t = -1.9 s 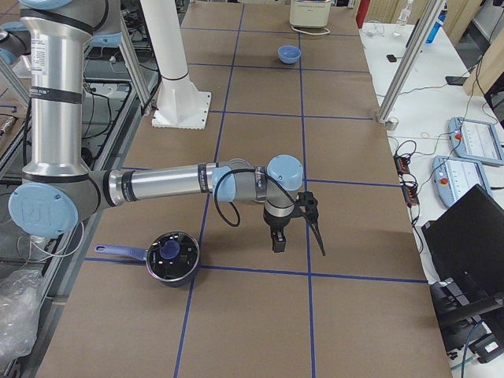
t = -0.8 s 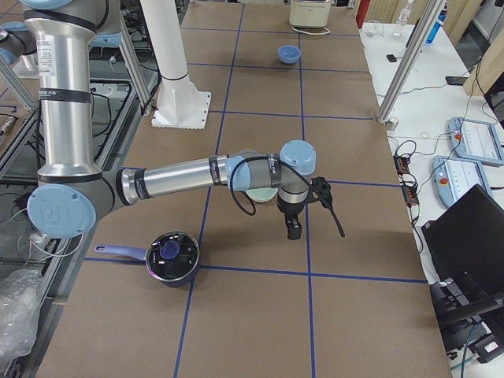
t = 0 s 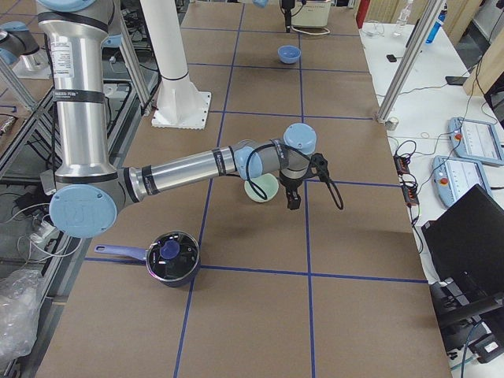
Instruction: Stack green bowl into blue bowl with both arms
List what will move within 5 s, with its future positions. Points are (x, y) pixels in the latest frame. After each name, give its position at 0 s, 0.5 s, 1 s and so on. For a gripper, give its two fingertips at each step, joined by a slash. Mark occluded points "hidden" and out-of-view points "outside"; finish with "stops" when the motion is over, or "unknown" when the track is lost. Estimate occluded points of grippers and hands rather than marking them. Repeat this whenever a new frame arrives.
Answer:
green bowl: (261, 187) (261, 187) (261, 187) (261, 187) (261, 187) (261, 187) (261, 186) (261, 186) (261, 186) (266, 181) (272, 175)
left gripper (near arm): (291, 209)/(297, 208) (285, 210)/(291, 208) (279, 210)/(285, 208) (273, 210)/(279, 209) (270, 208)/(276, 206) (268, 205)/(274, 203) (268, 204)/(273, 202) (269, 204)/(273, 202) (269, 204)/(273, 202) (275, 199)/(279, 198) (281, 194)/(285, 193)
right gripper (far arm): (288, 33)/(288, 31) (288, 38)/(288, 35) (288, 43)/(288, 40) (288, 47)/(288, 44) (287, 49)/(287, 46) (286, 51)/(286, 48) (286, 51)/(286, 49) (287, 50)/(287, 49) (288, 50)/(288, 49) (288, 54)/(288, 52) (288, 57)/(288, 55)

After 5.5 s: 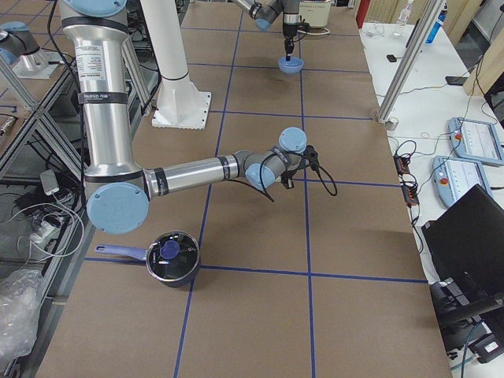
blue bowl: (291, 65) (283, 78) (275, 90) (273, 99) (272, 105) (272, 107) stops
green bowl: (279, 169) (289, 147) (298, 125) (299, 105) (297, 90) (291, 89) (285, 88) (279, 88) (275, 94) (274, 97) (274, 99)
left gripper (near arm): (287, 189)/(291, 187) (297, 164)/(301, 163) (306, 139)/(310, 138) (304, 118)/(308, 118) (299, 103)/(303, 102) (293, 102)/(297, 101) (287, 100)/(290, 99) (281, 101)/(284, 100) (278, 106)/(281, 105) (277, 109)/(280, 108) (277, 110)/(280, 109)
right gripper (far arm): (288, 61)/(288, 59) (281, 73)/(281, 71) (274, 85)/(274, 83) (272, 93)/(272, 91) (272, 96)/(272, 95) (274, 87)/(274, 85) (277, 78)/(277, 76) (280, 70)/(280, 67) (284, 66)/(284, 62) stops

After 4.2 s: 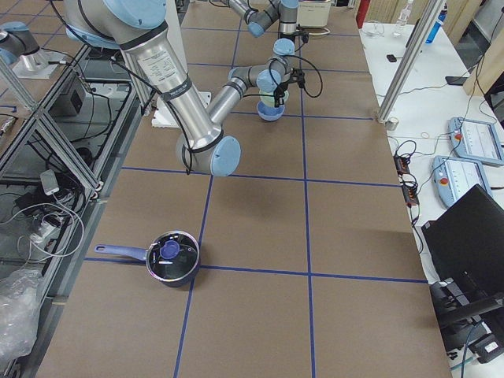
green bowl: (274, 96) (274, 98) (274, 99) (273, 101) (272, 104) stops
left gripper (near arm): (277, 108)/(280, 107) (277, 109)/(280, 108) (277, 110)/(280, 110) (276, 112)/(281, 111) (276, 114)/(281, 112) (276, 115)/(281, 114) (291, 116)/(295, 114) (315, 117)/(319, 115) (313, 153)/(317, 152) (301, 190)/(307, 189) (290, 226)/(296, 226)
right gripper (far arm): (285, 64)/(285, 61) (285, 64)/(285, 61) (285, 64)/(285, 61) (285, 64)/(285, 61) (285, 64)/(285, 61) (285, 64)/(285, 61) (290, 52)/(290, 49) (298, 32)/(298, 29) outside outside outside

